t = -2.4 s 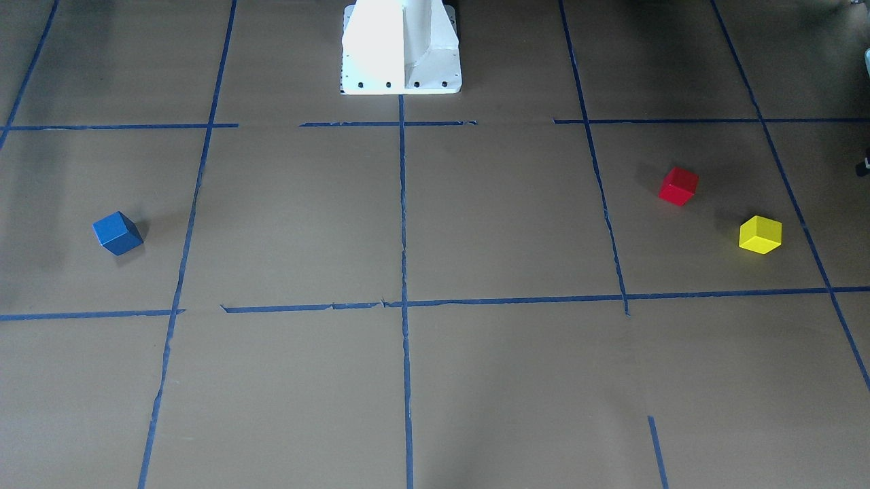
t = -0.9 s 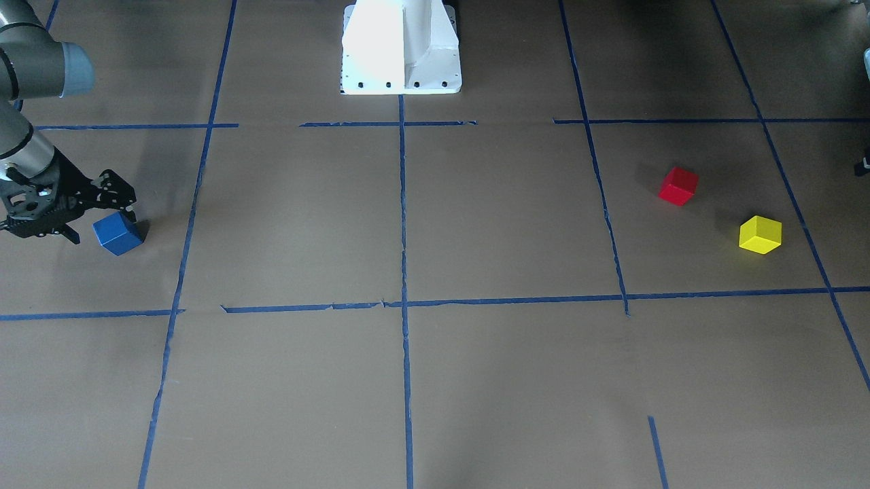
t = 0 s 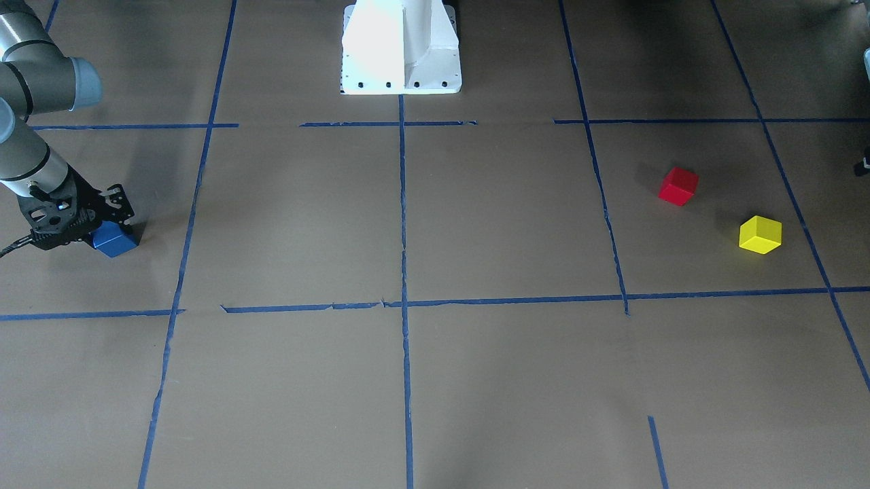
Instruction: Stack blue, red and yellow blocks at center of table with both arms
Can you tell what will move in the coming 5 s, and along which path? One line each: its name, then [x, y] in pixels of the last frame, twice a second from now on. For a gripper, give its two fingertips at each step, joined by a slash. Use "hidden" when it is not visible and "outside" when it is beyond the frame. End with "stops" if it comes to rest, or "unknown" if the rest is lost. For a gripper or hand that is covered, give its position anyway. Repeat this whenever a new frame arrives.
blue block: [116, 236] [205, 236] [295, 235] [395, 222] [405, 219] stops
robot's left gripper: outside/[856, 171] outside/[856, 171] outside/[856, 171] outside/[856, 171] outside/[856, 171] outside/[856, 171] outside/[856, 172] outside/[856, 181] outside/[853, 190] [841, 210]/[791, 192] [751, 210]/[706, 194]
robot's right gripper: [124, 238]/[90, 253] [172, 244]/[142, 253] [307, 239]/[277, 242] [411, 228]/[383, 229] [421, 221]/[393, 222] [429, 220]/[380, 223] [356, 245]/[299, 252] [152, 263]/[85, 285] outside outside outside

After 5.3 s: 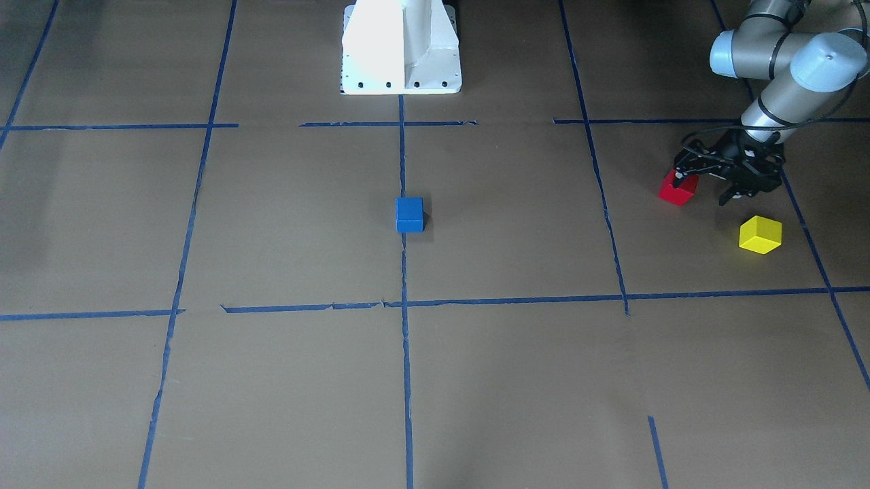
red block: [678, 186] [674, 185] [667, 184] [652, 183] [543, 179] [448, 178] [433, 188] [417, 198] [410, 205] stops
robot's left gripper: [718, 204]/[675, 188] [695, 192]/[653, 178] [679, 191]/[655, 183] [663, 190]/[638, 182] [554, 179]/[526, 174] [442, 183]/[413, 182] [413, 195]/[384, 195] [418, 202]/[389, 203] [424, 211]/[395, 212] stops

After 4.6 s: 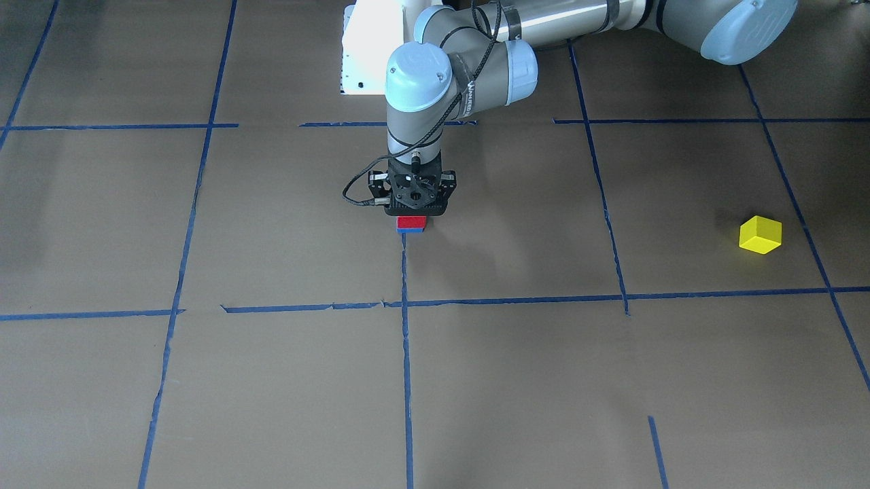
robot's left gripper: [423, 215]/[395, 215] [422, 212]/[393, 212] [426, 210]/[397, 210] [427, 210]/[398, 210] [423, 207]/[395, 206] [422, 205]/[393, 205] [433, 199]/[383, 197] [508, 208]/[457, 200] [682, 231]/[629, 214] [802, 222]/[750, 203] [812, 228]/[764, 212]

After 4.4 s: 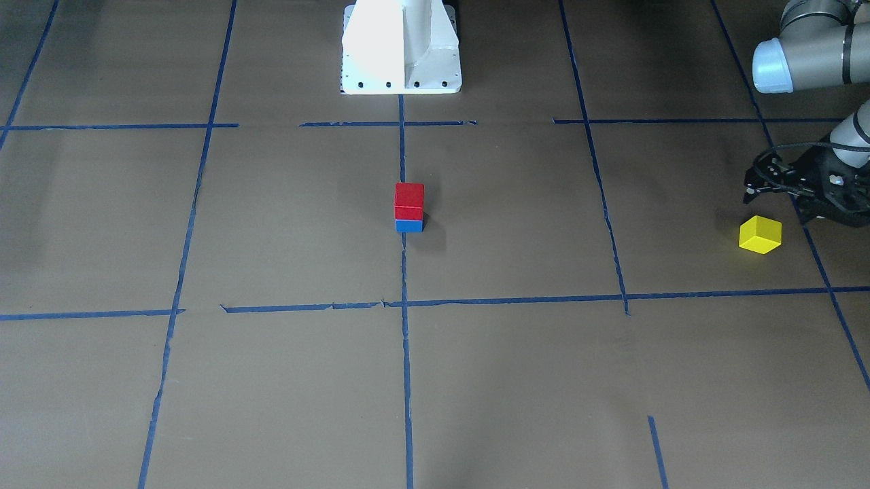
yellow block: [760, 235] [760, 235] [760, 235] [760, 235] [750, 232] [725, 237] [690, 247] [572, 220] [451, 189] [411, 173] [411, 180]
robot's left gripper: [798, 220]/[746, 202] [812, 228]/[764, 211] [807, 233]/[761, 220] [787, 234]/[742, 223] [765, 232]/[722, 220] [741, 240]/[716, 232] [700, 250]/[673, 243] [576, 228]/[547, 227] [458, 186]/[428, 186] [421, 175]/[392, 175] [421, 182]/[391, 182]

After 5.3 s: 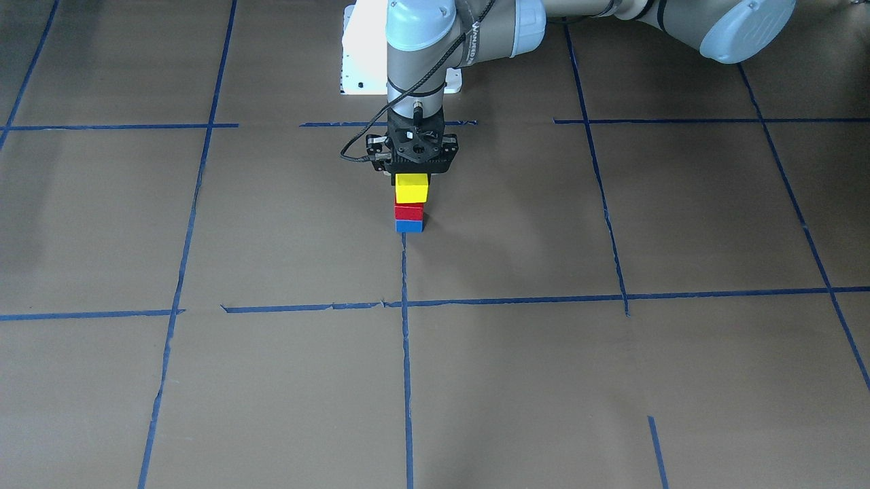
robot's left gripper: [423, 185]/[394, 186] [426, 192]/[397, 193] [423, 191]/[393, 192] [423, 191]/[392, 192] [432, 186]/[381, 186] [464, 187]/[410, 186] [618, 213]/[562, 205] [820, 201]/[765, 189] outside/[844, 147] outside/[849, 138] outside/[854, 131]

